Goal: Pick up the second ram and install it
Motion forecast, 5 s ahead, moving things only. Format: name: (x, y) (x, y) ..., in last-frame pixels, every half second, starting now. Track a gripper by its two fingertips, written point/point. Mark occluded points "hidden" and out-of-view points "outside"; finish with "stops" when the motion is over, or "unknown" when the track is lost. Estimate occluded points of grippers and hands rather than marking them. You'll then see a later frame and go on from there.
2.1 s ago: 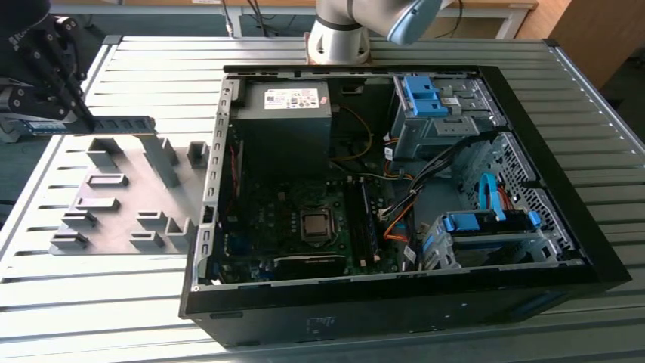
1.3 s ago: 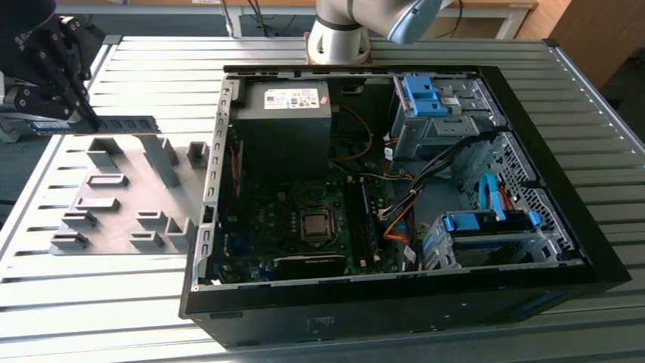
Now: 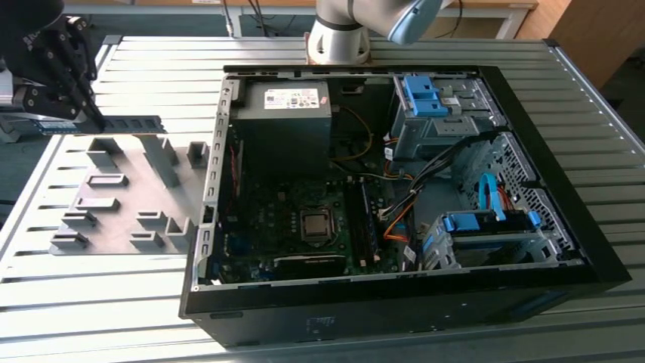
blue RAM stick: (100, 125) (101, 125) (102, 125) (103, 125) (105, 125) (105, 125) (107, 125) (108, 125) (110, 125) stops

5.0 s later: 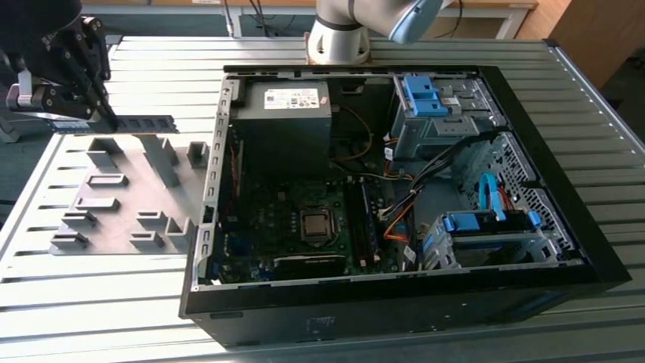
blue RAM stick: (114, 125) (115, 124) (117, 124) (120, 124) (123, 124) (126, 124) (128, 124) (130, 124) (132, 124) stops
gripper: (112, 129)/(111, 132) (114, 129)/(112, 132) (115, 129)/(114, 132) (117, 129)/(116, 132) (120, 129)/(119, 132) (123, 129)/(122, 132) (125, 129)/(124, 132) (127, 129)/(126, 132) (130, 129)/(129, 132) stops

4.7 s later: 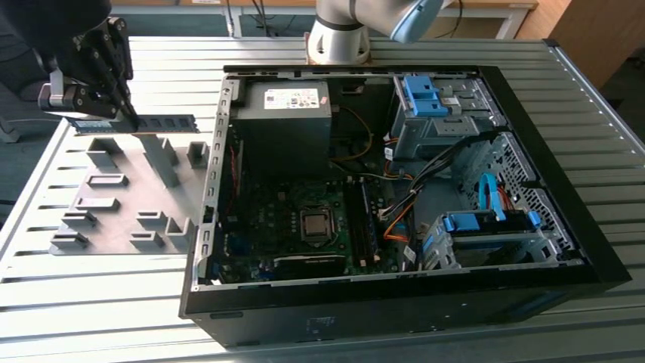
blue RAM stick: (135, 124) (137, 124) (140, 124) (142, 124) (144, 124) (146, 124) (147, 124) (148, 124) (150, 124) stops
gripper: (133, 129)/(132, 132) (135, 129)/(134, 132) (138, 129)/(137, 132) (141, 129)/(140, 132) (142, 129)/(141, 132) (144, 129)/(143, 132) (145, 129)/(144, 132) stops

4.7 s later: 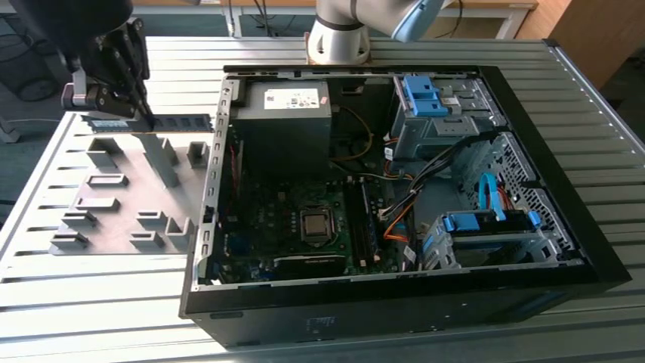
blue RAM stick: (151, 123) (155, 123) (159, 123) (166, 123) (172, 123) (179, 123) (186, 123) (193, 122) (203, 122) (216, 122) (228, 122)
gripper: (149, 129)/(148, 132) (150, 129)/(149, 132) (156, 129)/(155, 131) (163, 129)/(163, 131) (170, 129)/(169, 131) (176, 129)/(175, 131) (183, 128)/(183, 131) (190, 128)/(190, 131) (199, 128)/(198, 131) (210, 128)/(209, 131) (224, 129)/(224, 131)

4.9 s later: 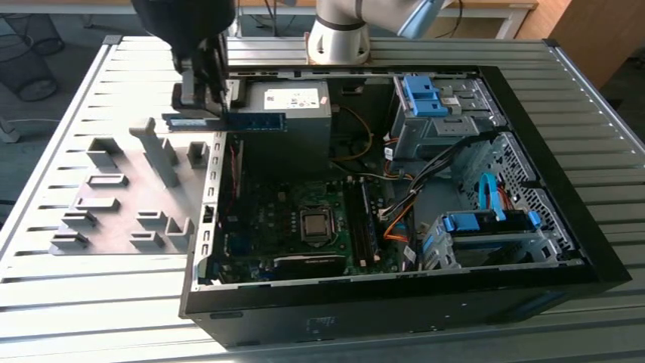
blue RAM stick: (226, 122) (239, 122) (252, 122) (265, 122) (279, 122) (293, 123) (308, 123) (323, 123) (337, 123) (347, 123) (351, 123)
gripper: (221, 129)/(221, 131) (235, 129)/(234, 132) (248, 129)/(248, 132) (260, 129)/(260, 132) (273, 130)/(273, 132) (287, 130)/(287, 132) (302, 130)/(302, 133) (316, 130)/(316, 133) (330, 130)/(330, 133) (342, 130)/(342, 133) (343, 130)/(343, 133)

